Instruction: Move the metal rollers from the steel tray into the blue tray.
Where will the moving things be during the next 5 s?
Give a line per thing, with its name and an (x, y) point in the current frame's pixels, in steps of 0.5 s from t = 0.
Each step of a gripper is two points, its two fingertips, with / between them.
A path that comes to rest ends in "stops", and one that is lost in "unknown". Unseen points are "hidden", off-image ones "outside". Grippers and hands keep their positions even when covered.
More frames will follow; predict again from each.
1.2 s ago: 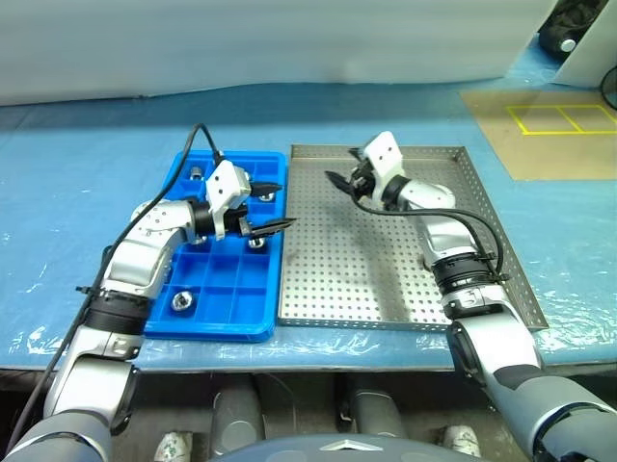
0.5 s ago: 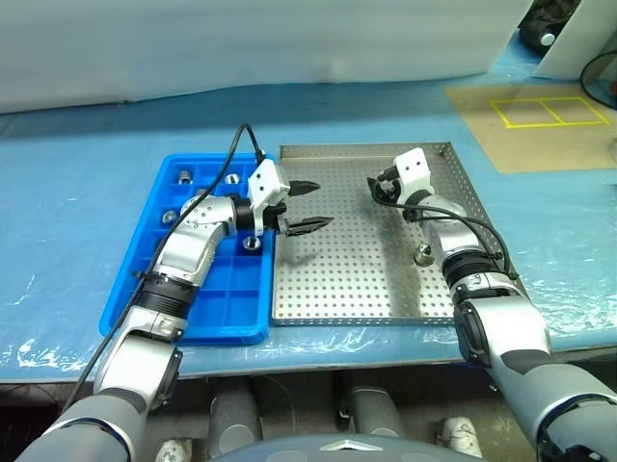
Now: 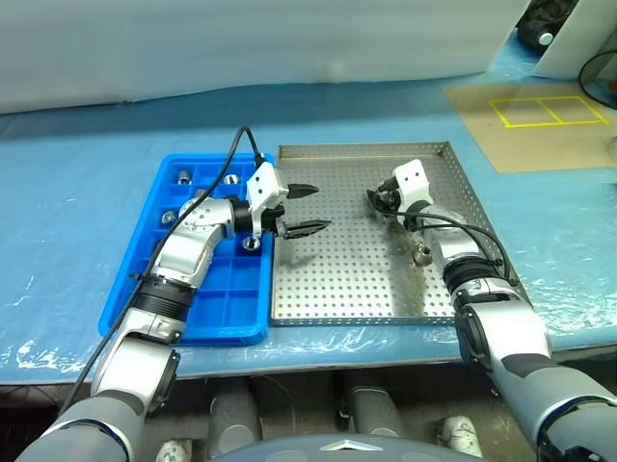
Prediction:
metal roller: (387, 199) (386, 201) (344, 184) (281, 206) (236, 241) (233, 250) hidden hidden hidden hidden (212, 277)
metal roller: (423, 255) (424, 255) hidden hidden (446, 265) (450, 267) (441, 263) (426, 256) (412, 249) (420, 247) (420, 244)
left gripper: (319, 190)/(332, 222) (314, 192)/(327, 224) (276, 193)/(289, 225) (227, 198)/(244, 231) (186, 213)/(209, 245) (189, 230)/(211, 263) (225, 224)/(244, 258) (284, 216)/(297, 251) (344, 208)/(350, 244) (338, 211)/(343, 246) (327, 210)/(335, 244)
right gripper: (379, 188)/(366, 191) (378, 190)/(369, 194) (338, 174)/(325, 184) (267, 195)/(259, 212) (219, 234)/(216, 255) (214, 243)/(213, 265) (261, 237)/(255, 263) (343, 228)/(327, 250) (425, 218)/(399, 236) (422, 229)/(397, 244) (411, 234)/(393, 244)

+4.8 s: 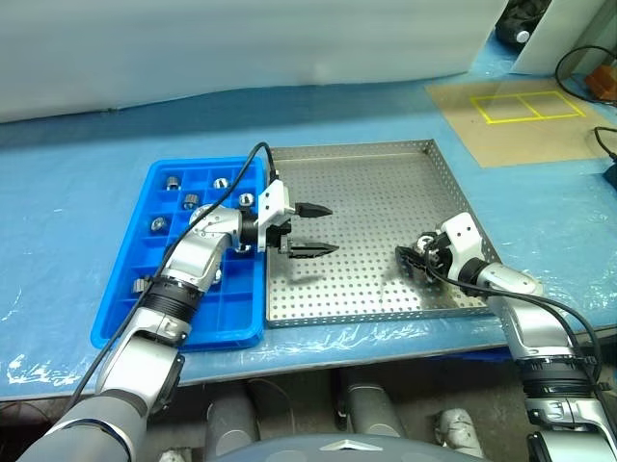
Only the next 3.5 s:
metal roller: (213, 276) (210, 278) (222, 272) (234, 268) (244, 264) (246, 264) (240, 266) (228, 268)
metal roller: (425, 245) (408, 237) (319, 228) (286, 248) (272, 276) (264, 295) (262, 299) (255, 298)
left gripper: (334, 213)/(339, 247) (314, 203)/(323, 238) (252, 198)/(265, 231) (218, 209)/(236, 242) (195, 223)/(217, 257) (194, 224)/(216, 258) (236, 214)/(253, 249) (276, 212)/(283, 247)
right gripper: (419, 236)/(395, 248) (399, 227)/(382, 239) (303, 220)/(296, 238) (266, 243)/(266, 264) (247, 273)/(253, 298) (246, 278)/(253, 308) (290, 237)/(288, 264) (336, 207)/(324, 229)

